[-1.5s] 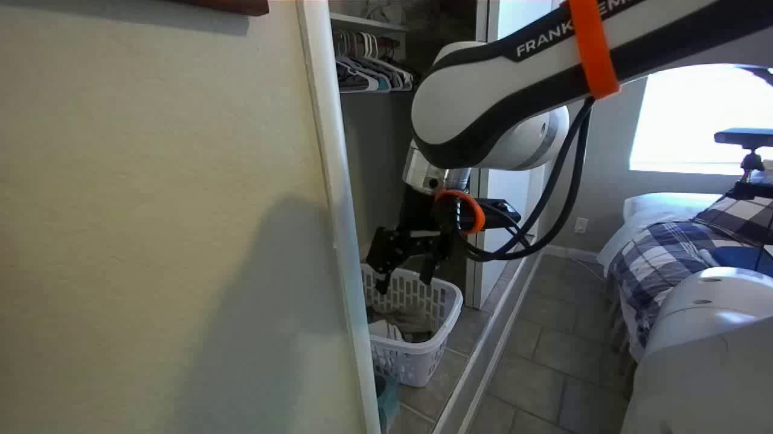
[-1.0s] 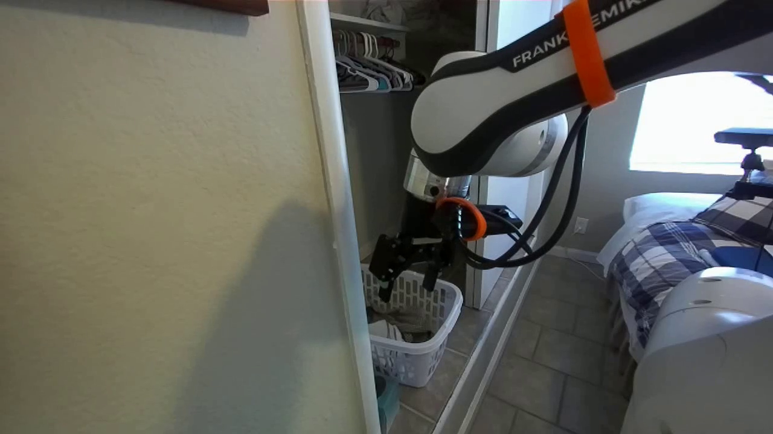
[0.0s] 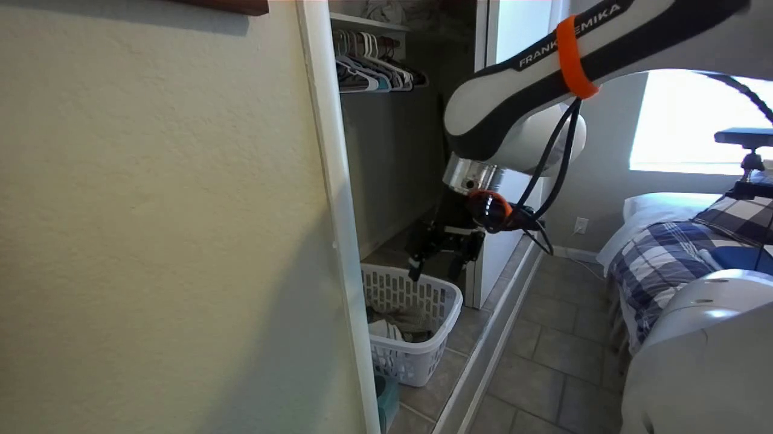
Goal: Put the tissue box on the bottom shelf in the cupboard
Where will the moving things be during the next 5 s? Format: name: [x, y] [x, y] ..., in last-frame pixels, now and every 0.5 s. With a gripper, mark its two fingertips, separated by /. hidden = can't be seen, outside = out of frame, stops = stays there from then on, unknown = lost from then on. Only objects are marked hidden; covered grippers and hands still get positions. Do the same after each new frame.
gripper: [452, 279]/[416, 279] [477, 312]/[443, 309] [455, 334]/[421, 329] [454, 335]/[419, 330] [453, 335]/[419, 330] [453, 335]/[419, 330] [422, 342]/[390, 333] [435, 393]/[404, 383] [441, 400]/[412, 389] [435, 396]/[407, 385] [434, 397]/[407, 385]

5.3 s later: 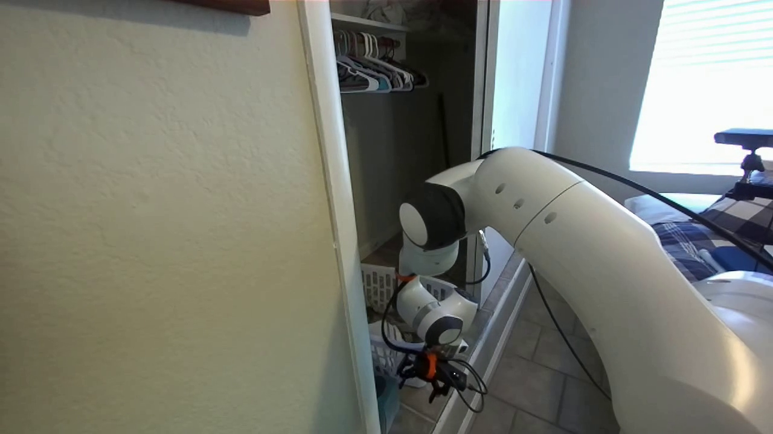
teal tissue box: [374, 404] [374, 404] [374, 404] [374, 404] [374, 404] [374, 404] [374, 404] [373, 401] [371, 396] [371, 389] [386, 364]
gripper: [430, 401]/[403, 389] [418, 402]/[391, 388] [415, 409]/[389, 393] [411, 410]/[386, 395] [407, 409]/[383, 394] [401, 406]/[377, 392] [400, 403]/[376, 388] [389, 410]/[370, 399] [386, 410]/[380, 407] [390, 392]/[390, 392] [395, 367]/[394, 367]

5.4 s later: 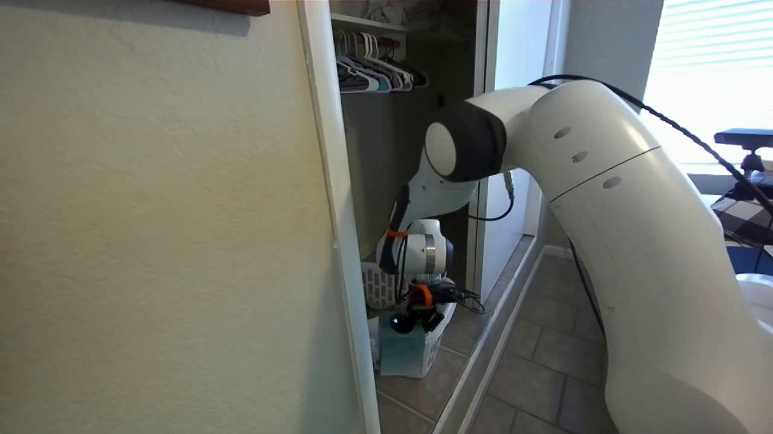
teal tissue box: [399, 345] [426, 299] [420, 240] [410, 220] [398, 194] [385, 166] [369, 142] [344, 146] [337, 129] [320, 129] hidden
gripper: [420, 346]/[420, 346] [449, 295]/[449, 295] [445, 232]/[445, 232] [431, 207]/[431, 207] [431, 207]/[431, 207] [433, 151]/[433, 152] [385, 137]/[385, 137] [359, 137]/[359, 137] [351, 121]/[351, 121] [323, 118]/[323, 118] [297, 128]/[295, 129]

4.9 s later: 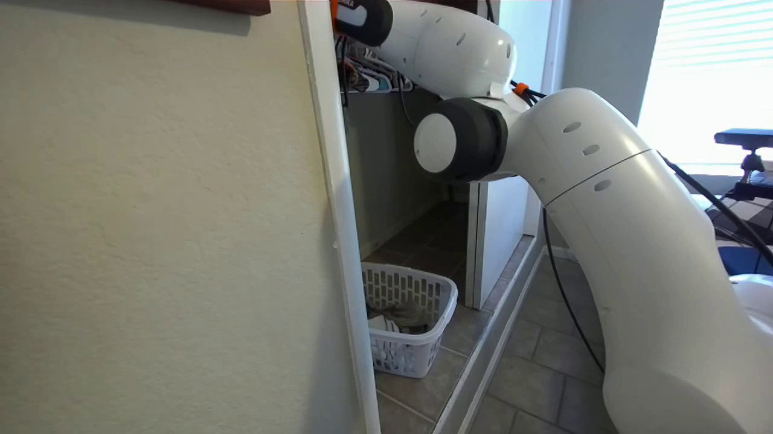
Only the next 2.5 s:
gripper: [298, 126]/[297, 127] [299, 126]/[293, 132] [299, 115]/[288, 122] [302, 98]/[290, 103] [323, 84]/[320, 87] [397, 86]/[401, 84]

